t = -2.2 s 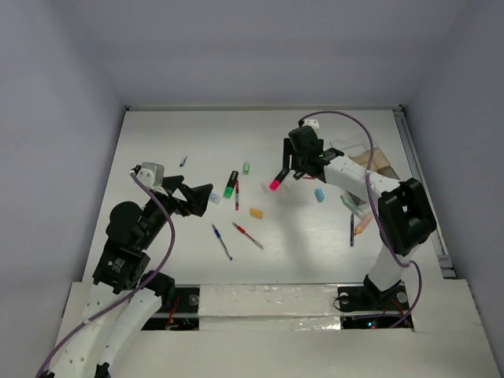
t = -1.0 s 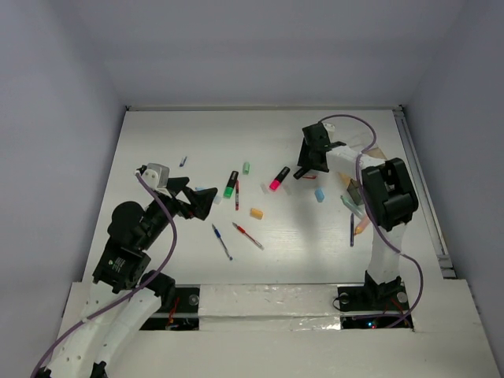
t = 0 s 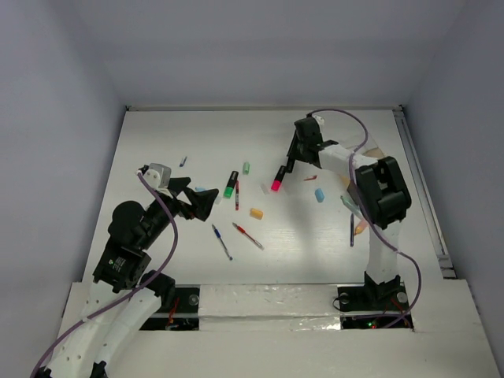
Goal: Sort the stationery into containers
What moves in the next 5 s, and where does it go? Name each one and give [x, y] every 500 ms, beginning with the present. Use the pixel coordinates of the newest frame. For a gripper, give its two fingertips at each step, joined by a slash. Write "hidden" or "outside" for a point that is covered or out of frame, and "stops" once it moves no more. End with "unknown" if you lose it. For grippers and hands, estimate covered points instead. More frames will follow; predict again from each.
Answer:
purple highlighter: [292, 159] [329, 147] [354, 141] [352, 147] [350, 152] stops
pink highlighter: [279, 178] [279, 178] [279, 178] [279, 178] [279, 178] [279, 178] [279, 178] [279, 178] [275, 173] [271, 169] [306, 155]
right gripper: [288, 157]/[297, 160] [323, 143]/[332, 149] [346, 135]/[355, 145] [345, 138]/[354, 151] [335, 135]/[345, 147] [308, 140]/[320, 147] [273, 171]/[287, 172] [273, 174]/[285, 176] [270, 169]/[280, 171] [266, 165]/[276, 166] [302, 151]/[311, 156]

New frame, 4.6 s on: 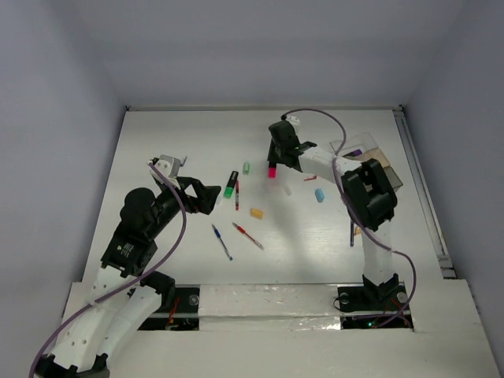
pink highlighter: [273, 164] [315, 153] [349, 144] [346, 148] stops
green highlighter: [231, 184] [231, 184] [231, 184] [231, 184] [231, 184] [231, 184] [231, 184] [232, 183] [232, 183] [228, 179] [302, 159]
short red pen: [237, 195] [237, 195] [237, 195] [237, 195] [237, 195] [237, 195] [238, 195] [241, 195] [261, 195] stops
left gripper: [193, 178]/[220, 187] [193, 178]/[221, 187] [195, 178]/[222, 187] [199, 179]/[222, 187] [191, 177]/[216, 184] [183, 176]/[211, 182] stops
right gripper: [268, 161]/[277, 163] [311, 148]/[319, 154] [346, 139]/[353, 147] [346, 140]/[353, 153] [285, 147]/[292, 160] [236, 166]/[246, 170] [227, 181]/[239, 180] [224, 183]/[237, 182] [226, 183]/[237, 181] [223, 177]/[234, 177] [297, 156]/[306, 160]

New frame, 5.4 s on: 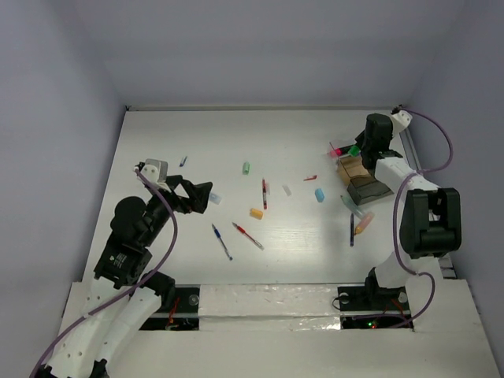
green highlighter: [361, 143] [356, 143] [349, 149] hidden [347, 153] stops
clear pen with blue grip: [222, 242] [222, 242] [222, 242] [222, 242] [222, 242] [223, 241] [224, 239] [229, 163] [208, 154] [204, 165] [200, 166]
left gripper: [183, 176]/[213, 183] [185, 176]/[214, 183] [186, 176]/[214, 183] [186, 176]/[210, 181] [172, 175]/[187, 175] [165, 174]/[181, 173] [160, 174]/[182, 172] [176, 173]/[197, 175] [195, 173]/[213, 179] stops
right gripper: [356, 139]/[364, 146] [353, 137]/[359, 147] [350, 136]/[356, 151] [319, 132]/[324, 146] [234, 209]/[242, 217] [215, 233]/[222, 235] [216, 238]/[221, 235] [223, 150]/[229, 156] [202, 139]/[206, 144] [198, 150]/[202, 155] [194, 150]/[198, 155]

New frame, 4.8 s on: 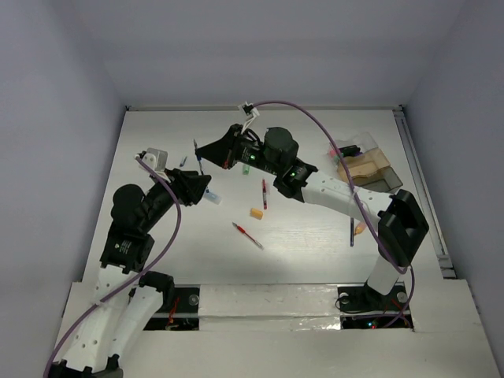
clear pen with blue grip: [201, 166] [197, 167] [192, 169] [180, 168] [174, 167] [177, 166] [185, 165] [207, 165] [216, 165] [228, 164] [276, 151]
left gripper: [198, 172]/[211, 176] [196, 173]/[208, 177] [192, 174]/[201, 177] [182, 173]/[191, 175] [176, 172]/[185, 173] [179, 172]/[187, 173] [187, 170]/[195, 172] [209, 172]/[216, 175] [218, 175]/[224, 178] [224, 176]/[230, 180] [198, 158]/[210, 157]
right gripper: [195, 150]/[199, 155] [196, 151]/[200, 156] [199, 152]/[202, 156] [204, 143]/[209, 149] [193, 159]/[203, 161] [197, 164]/[207, 165] [217, 135]/[225, 143] [221, 148]/[217, 161] [220, 154]/[218, 162] [222, 158]/[222, 163] [270, 146]/[273, 151]

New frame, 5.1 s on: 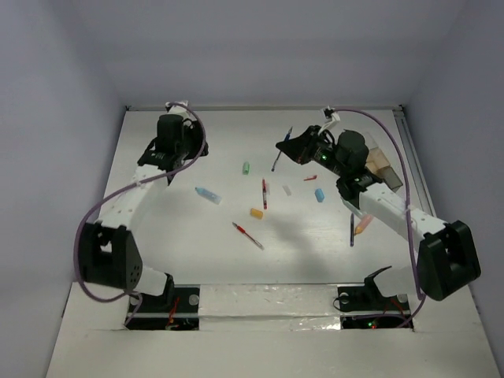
clear pen with blue grip: [282, 149] [287, 148] [283, 152] [283, 152] [284, 153] [289, 153] [289, 152] [287, 154] [271, 159] [257, 165] [252, 169]
blue pen cap: hidden hidden [184, 161] [185, 161] [194, 158] hidden hidden [245, 200] stops
left gripper: [194, 155]/[207, 154] [178, 169]/[194, 169] [176, 164]/[193, 163] [183, 161]/[190, 161] [200, 164]/[207, 163] [234, 189]/[240, 187] [236, 197]/[245, 195] [232, 196]/[247, 193] [247, 174]/[260, 179] [251, 178]/[263, 183] [251, 176]/[260, 180]
right gripper: [276, 144]/[280, 150] [280, 143]/[284, 149] [277, 146]/[281, 152] [276, 147]/[280, 152] [277, 148]/[282, 153] [281, 148]/[286, 153] [282, 148]/[287, 153] [281, 150]/[285, 155] [265, 154]/[268, 159] [249, 161]/[253, 166] [244, 165]/[247, 169]

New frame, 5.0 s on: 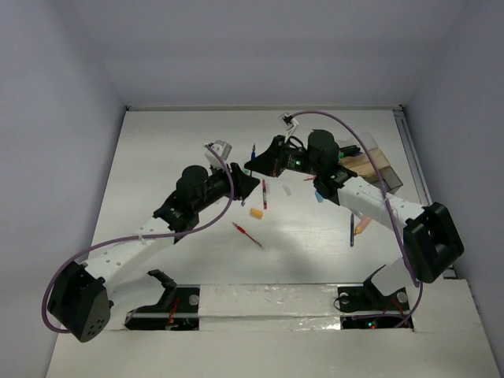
clear pen with blue grip: [252, 169] [245, 170] [223, 161] [193, 149] [181, 147] [182, 149] [183, 149] [184, 150] [185, 150] [185, 150] [194, 153]
left gripper: [251, 176]/[260, 180] [247, 179]/[254, 183] [226, 170]/[233, 173] [195, 158]/[205, 161] [184, 156]/[194, 157] [186, 157]/[195, 158] [186, 157]/[195, 159] [186, 158]/[196, 159] [187, 158]/[197, 160] [188, 158]/[198, 160] [197, 161]/[206, 163]
right gripper: [244, 165]/[247, 169] [241, 167]/[241, 170] [249, 168]/[248, 172] [249, 187]/[260, 189] [239, 195]/[255, 199] [237, 199]/[254, 203] [235, 200]/[252, 204] [236, 202]/[251, 207] [238, 210]/[250, 214] [240, 208]/[248, 210] [246, 194]/[251, 197]

